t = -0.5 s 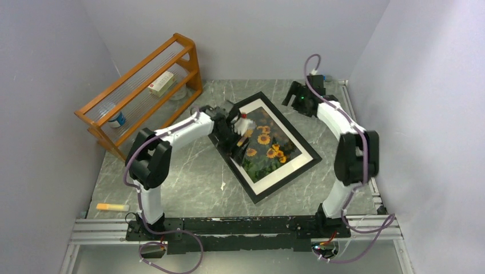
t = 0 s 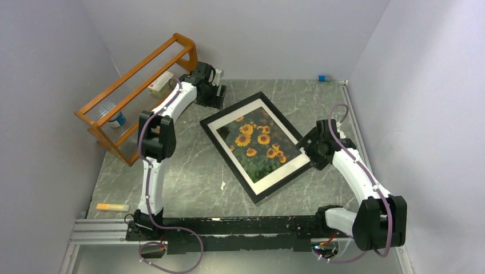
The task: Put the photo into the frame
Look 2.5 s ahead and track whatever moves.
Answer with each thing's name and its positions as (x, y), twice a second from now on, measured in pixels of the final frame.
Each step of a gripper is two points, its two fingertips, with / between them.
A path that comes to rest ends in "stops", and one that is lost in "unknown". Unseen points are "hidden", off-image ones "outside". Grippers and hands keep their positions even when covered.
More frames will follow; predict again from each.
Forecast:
robot's left gripper: (208, 106)/(223, 109) (210, 114)/(223, 116) (208, 126)/(218, 127) (197, 143)/(211, 143) (180, 122)/(201, 121) (148, 133)/(172, 131)
robot's right gripper: (298, 148)/(311, 163) (290, 160)/(304, 174) (296, 142)/(311, 152) (301, 121)/(317, 131) (327, 112)/(345, 128) (348, 138)/(370, 158)

